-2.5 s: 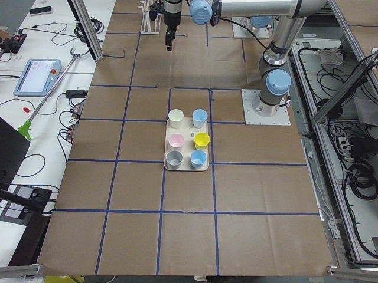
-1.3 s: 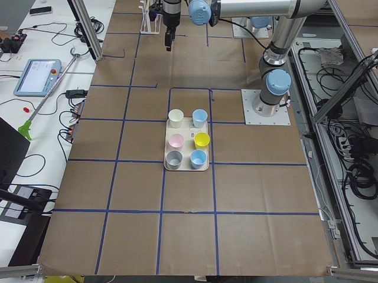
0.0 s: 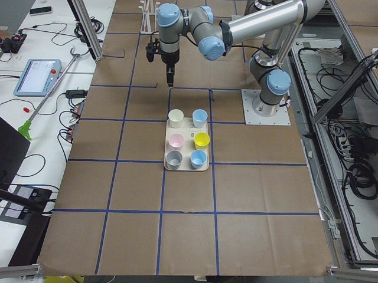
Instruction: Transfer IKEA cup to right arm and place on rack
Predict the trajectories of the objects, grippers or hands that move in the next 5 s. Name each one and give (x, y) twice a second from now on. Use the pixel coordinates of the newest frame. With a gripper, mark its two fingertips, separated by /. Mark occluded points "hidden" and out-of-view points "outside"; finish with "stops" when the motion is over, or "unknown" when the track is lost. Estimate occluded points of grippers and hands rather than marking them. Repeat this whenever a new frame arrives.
cream cup: (176, 118) (176, 118) (176, 118) (176, 118) (176, 118) (176, 115) (175, 112) (174, 107) (166, 89) (158, 69) (150, 49)
robot's left gripper: (171, 86)/(172, 72) (173, 98)/(173, 84) (172, 110)/(173, 97) (177, 115)/(177, 101) (178, 116)/(178, 104) (178, 115)/(178, 110) (178, 111)/(178, 111) (175, 100)/(175, 99) (168, 81)/(168, 81) (157, 64)/(157, 63) (146, 42)/(146, 42)
robot's right gripper: outside outside outside outside outside outside outside outside outside outside/(169, 0) outside/(170, 5)

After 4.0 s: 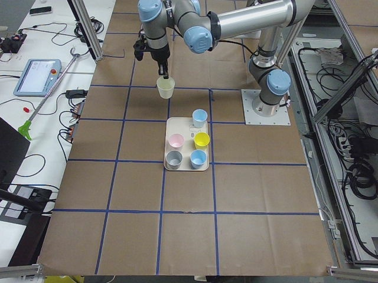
cream cup: (165, 87) (157, 67) (149, 47) (143, 29) (148, 27) (153, 24) (158, 22) (160, 22) stops
robot's left gripper: (167, 79)/(167, 79) (156, 62)/(156, 62) (146, 40)/(146, 40) (150, 25)/(150, 24) (159, 22)/(159, 22) (163, 22)/(163, 22) (166, 19)/(167, 19) stops
robot's right gripper: outside outside/(169, 1) outside/(170, 5) outside/(172, 12) (167, 6)/(173, 19) (166, 7)/(172, 20) (162, 8)/(169, 21) (157, 8)/(165, 21) (156, 9)/(163, 22) (157, 12)/(164, 25) (155, 14)/(163, 27)

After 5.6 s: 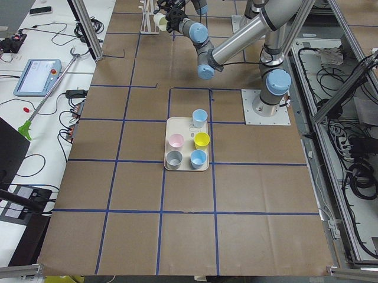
cream cup: (161, 21) (161, 21) (161, 21) (161, 21) (161, 22) (162, 22) (163, 21) (158, 14) (151, 3) hidden hidden
robot's left gripper: (169, 18)/(169, 18) (169, 18)/(169, 18) (168, 18)/(169, 18) (168, 18)/(169, 17) (166, 20)/(171, 13) (165, 22)/(172, 13) (165, 31)/(172, 18) (161, 43)/(167, 27) (157, 54)/(158, 37) (162, 52)/(161, 38) (175, 48)/(173, 35)
robot's right gripper: (155, 15)/(163, 28) (155, 16)/(163, 28) (155, 18)/(161, 27) (155, 18)/(161, 27) (156, 19)/(162, 28) (157, 19)/(163, 28) (158, 19)/(163, 28) (150, 9)/(155, 18) outside/(147, 3) outside outside

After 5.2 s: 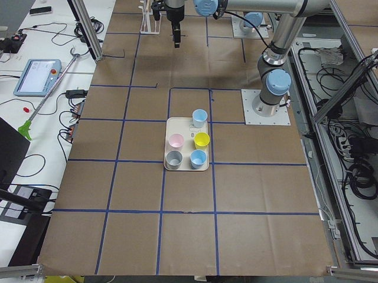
cream cup: hidden hidden hidden (137, 1) (138, 3) (139, 6) (140, 9) (141, 12) stops
light blue cup: (200, 118) (200, 118) (200, 118) (200, 118) (200, 118) (200, 118) (200, 118) (200, 118) (199, 117) (198, 117) (190, 109)
robot's left gripper: (177, 48)/(175, 36) (179, 53)/(179, 41) (188, 79)/(187, 66) (201, 96)/(200, 82) (202, 104)/(201, 90) (202, 113)/(201, 99) (202, 116)/(202, 103) (201, 117)/(202, 106) (202, 113)/(202, 112) (201, 112)/(201, 112) (192, 102)/(192, 102)
robot's right gripper: outside outside outside outside (135, 1)/outside (136, 3)/outside (137, 5)/(136, 0) (137, 5)/outside outside outside outside

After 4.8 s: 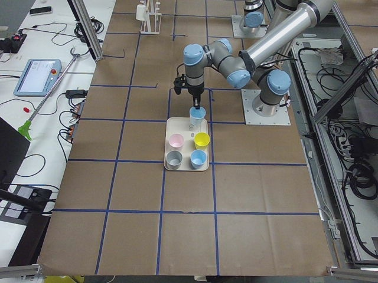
light blue cup: (197, 116) (181, 100) (165, 84) (153, 70) (148, 57) (142, 44) (145, 36) (152, 33) (157, 31) (158, 30) (160, 29)
robot's left gripper: (198, 109)/(198, 108) (185, 93)/(185, 93) (169, 78)/(169, 78) (150, 60)/(150, 60) (142, 42)/(142, 41) (146, 35)/(146, 35) (152, 33)/(152, 33) (161, 32)/(162, 32) (164, 28)/(165, 28) (167, 27)/(167, 27) (167, 27)/(168, 26)
robot's right gripper: outside outside outside outside outside outside/(152, 1) outside/(152, 8) outside/(153, 14) outside/(153, 15) (149, 7)/(157, 21) (151, 13)/(160, 25)

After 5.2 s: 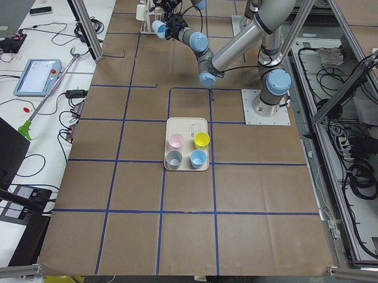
robot's left gripper: (167, 27)/(168, 26) (168, 26)/(168, 26) (168, 26)/(168, 26) (168, 26)/(168, 26) (168, 26)/(168, 25) (168, 25)/(168, 25) (168, 25)/(168, 25) (168, 25)/(168, 25) (167, 25)/(168, 24) (164, 28)/(171, 22) (162, 30)/(173, 18)
robot's right gripper: (151, 13)/(160, 25) (153, 14)/(162, 26) (154, 16)/(162, 28) (154, 18)/(163, 29) (154, 21)/(163, 32) (154, 22)/(163, 33) (154, 23)/(163, 34) (154, 24)/(162, 34) (154, 25)/(161, 33) stops

